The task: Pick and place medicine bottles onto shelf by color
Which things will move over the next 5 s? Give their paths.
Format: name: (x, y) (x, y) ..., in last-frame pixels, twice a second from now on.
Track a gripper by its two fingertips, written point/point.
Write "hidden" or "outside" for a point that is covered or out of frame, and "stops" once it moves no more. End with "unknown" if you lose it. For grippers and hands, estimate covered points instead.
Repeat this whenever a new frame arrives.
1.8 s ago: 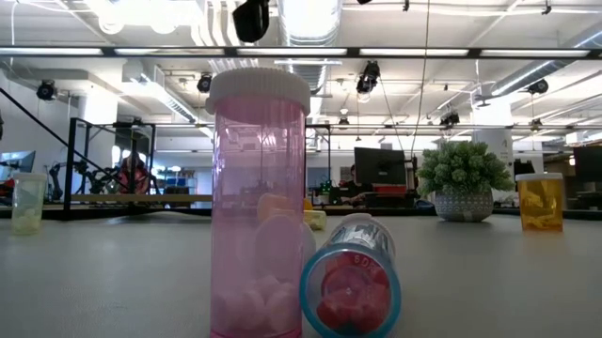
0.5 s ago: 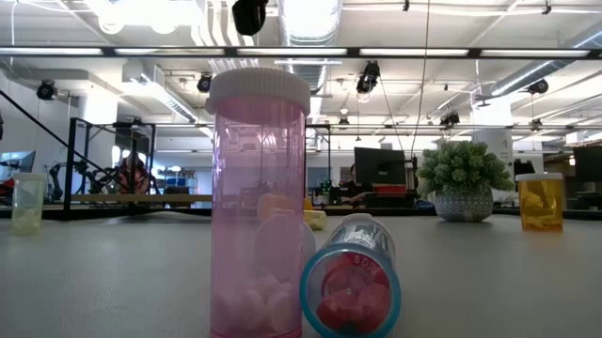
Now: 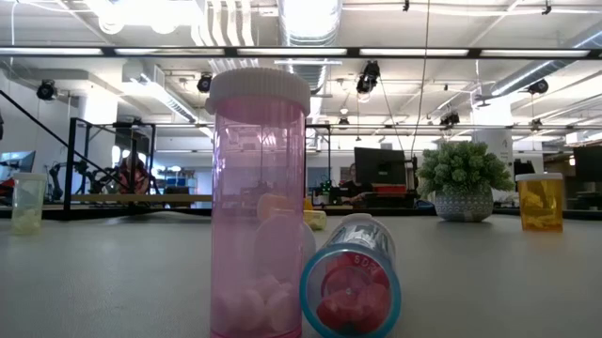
pale green pill bottle: hidden hidden hidden hidden hidden hidden (284, 20) hidden (169, 122) (156, 141) (157, 158)
robot's left gripper: outside outside outside outside outside outside (268, 24)/(274, 22) (228, 72)/(233, 69) (159, 114)/(162, 113) (148, 132)/(148, 132) (148, 148)/(150, 149)

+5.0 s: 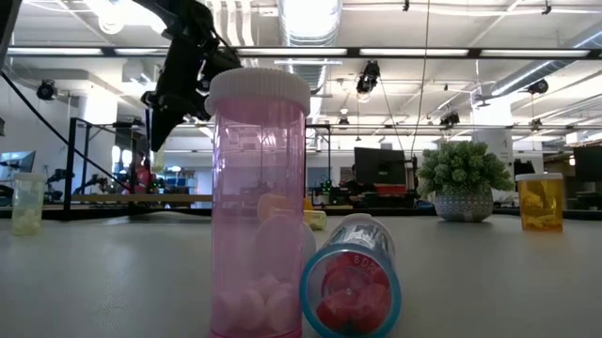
pale green pill bottle: (157, 158) (159, 171) (153, 178) stops
robot's left gripper: (148, 148)/(150, 149) (150, 159)/(154, 160) (145, 168)/(149, 170) (146, 175)/(150, 177) (142, 175)/(148, 177) (143, 176)/(150, 178) (145, 173)/(152, 176) (144, 172)/(152, 175) (143, 164)/(153, 168) (161, 138)/(172, 139) (161, 106)/(172, 103)

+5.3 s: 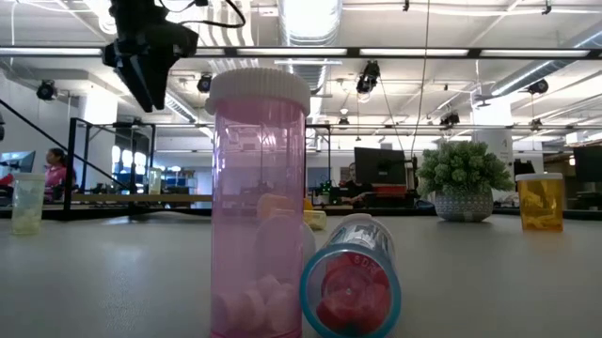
pale green pill bottle: (28, 204) (28, 204) (28, 204) (28, 204) (28, 204) (42, 190) (94, 171) (132, 163) (140, 166) (141, 172) (142, 178)
robot's left gripper: (147, 109)/(158, 106) (86, 115)/(104, 115) (16, 111)/(46, 118) outside/(28, 158) (3, 181)/(32, 187) (22, 176)/(37, 178) (92, 161)/(103, 161) (132, 154)/(136, 154) (140, 163)/(145, 164) (143, 173)/(148, 173) (140, 175)/(144, 175)

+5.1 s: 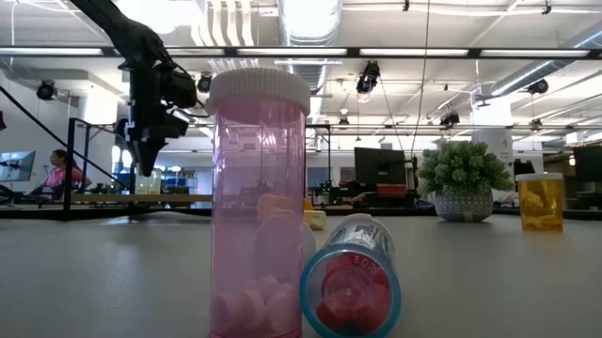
robot's left gripper: (139, 175)/(143, 176) (138, 175)/(143, 176) (139, 175)/(143, 176) (138, 175)/(144, 176) (143, 165)/(151, 166) (168, 133)/(175, 132) (204, 103)/(212, 98) (222, 94)/(230, 84) (249, 69)/(262, 50) (249, 54)/(262, 28) (182, 81)/(196, 60)
robot's right gripper: outside outside outside outside outside outside outside outside outside outside (334, 15)/(346, 37)

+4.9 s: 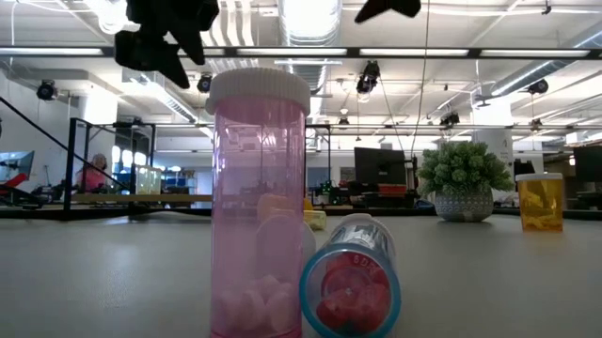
amber pill bottle: (285, 208) (285, 208) (285, 208) (285, 208) (285, 208) (285, 208) (285, 208) (286, 205) (289, 171) (317, 79) (357, 0)
robot's left gripper: (186, 80)/(200, 59) (140, 96)/(151, 82) (135, 98)/(147, 84) (136, 98)/(147, 84) (136, 98)/(147, 84) (136, 98)/(147, 84) (137, 98)/(148, 84) (137, 98)/(148, 84) (145, 96)/(157, 81) (241, 55)/(250, 33) (288, 6)/outside
robot's right gripper: (340, 1)/(351, 25) (314, 82)/(329, 93) (287, 157)/(307, 163) (269, 182)/(292, 187) (269, 195)/(294, 200) (267, 202)/(292, 206) (271, 215)/(297, 220) (277, 224)/(295, 227) (273, 184)/(290, 191) (309, 63)/(321, 78) outside/(362, 7)

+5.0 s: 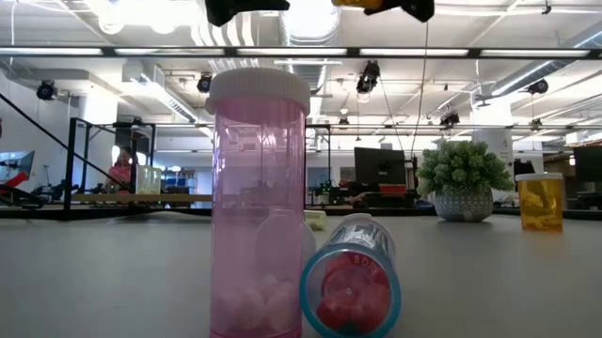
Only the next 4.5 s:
amber pill bottle: (357, 0) (354, 4) (348, 13) (349, 11) (349, 11) (349, 12) (350, 12) (350, 12) (351, 12) hidden
robot's left gripper: (288, 6)/outside outside outside outside outside outside outside outside outside outside
robot's right gripper: outside/(361, 9) outside/(357, 18) (346, 11)/(351, 30) (346, 8)/(352, 28) (346, 8)/(352, 28) (346, 8)/(352, 28) (348, 9)/(352, 29) (349, 10)/(354, 30) (350, 6)/(355, 27) outside

